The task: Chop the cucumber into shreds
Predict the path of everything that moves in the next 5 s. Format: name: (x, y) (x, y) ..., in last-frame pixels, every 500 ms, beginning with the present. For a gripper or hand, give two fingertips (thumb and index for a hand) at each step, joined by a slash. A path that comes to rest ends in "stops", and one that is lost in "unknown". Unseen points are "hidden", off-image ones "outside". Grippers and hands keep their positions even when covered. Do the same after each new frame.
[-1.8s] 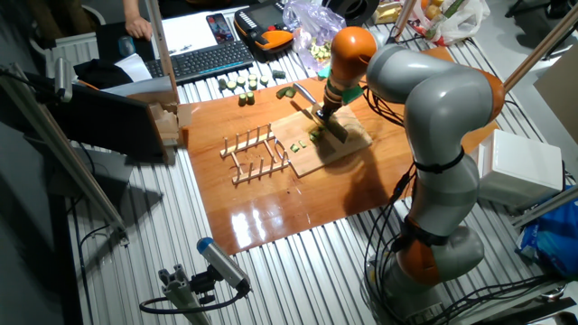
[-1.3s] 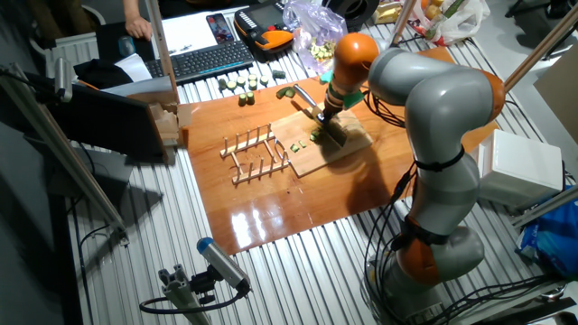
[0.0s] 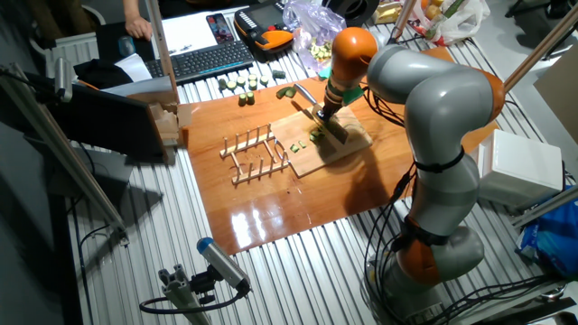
steel kitchen cleaver: (323, 116) (323, 118) (321, 114) (318, 112) (315, 118) (315, 118) (315, 118) (314, 119) (314, 122) stops
gripper: (324, 120)/(324, 120) (324, 122)/(324, 122) (322, 120)/(322, 120) (317, 119)/(318, 119) (316, 124)/(316, 124) (316, 125)/(316, 124) (315, 122)/(316, 122) (315, 124)/(316, 124) (315, 126)/(315, 126) (314, 131)/(315, 130) (313, 133)/(314, 133)

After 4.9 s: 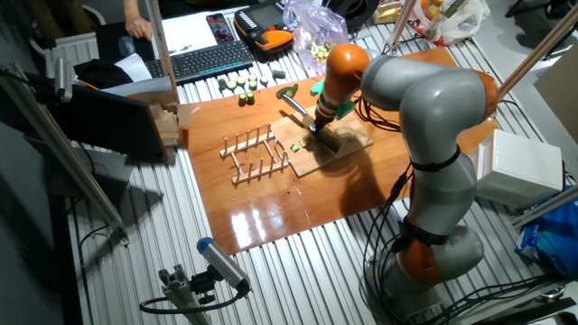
steel kitchen cleaver: (313, 126) (312, 114) (312, 107) (313, 103) (305, 102) (302, 100) (305, 99) (306, 99) (306, 100) (305, 99) (300, 99)
human hand: (151, 33)/(149, 40) (151, 33)/(149, 40) (151, 33)/(149, 40) (151, 33)/(149, 40) (151, 32)/(149, 39) (181, 32)/(182, 41) (254, 60)/(258, 69) (296, 100)/(298, 109) (297, 101)/(300, 109) (293, 101)/(295, 111) (260, 81)/(262, 93)
gripper: (313, 133)/(314, 133) (314, 124)/(314, 123) (310, 117)/(311, 117) (311, 115)/(311, 115) (301, 112)/(301, 112) (299, 110)/(300, 110) (300, 109)/(301, 109) (303, 108)/(304, 108) (301, 108)/(302, 108) (300, 107)/(301, 107) (296, 107)/(297, 107)

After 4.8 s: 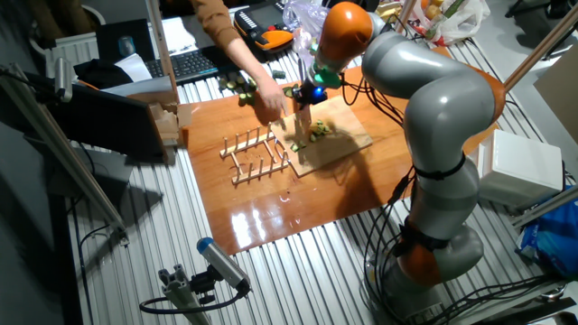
steel kitchen cleaver: (303, 98) (295, 99) (285, 110) (275, 120) (271, 125) (268, 128) (268, 129) (269, 135) stops
human hand: (285, 102)/(286, 115) (223, 50)/(225, 60) (137, 22)/(134, 28) (136, 26)/(132, 33) stops
gripper: (299, 107)/(300, 107) (291, 109)/(291, 109) (281, 120)/(282, 120) (272, 128)/(273, 128) (271, 132)/(271, 131) (269, 134)/(269, 134) (268, 136)/(269, 136) (270, 141)/(270, 141) (267, 144)/(271, 143) (269, 139)/(277, 136) (281, 129)/(286, 127)

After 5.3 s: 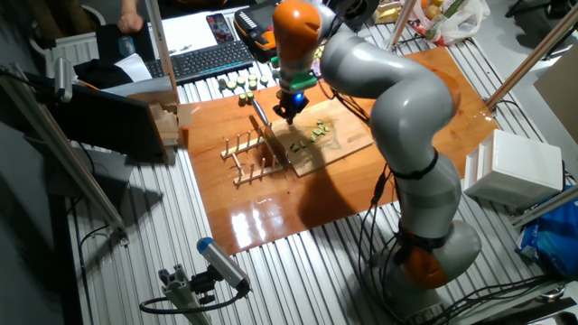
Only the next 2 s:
human hand: (141, 23)/(135, 30) (228, 35)/(229, 45) (229, 40)/(230, 50) (211, 51)/(210, 62) (236, 39)/(237, 50)

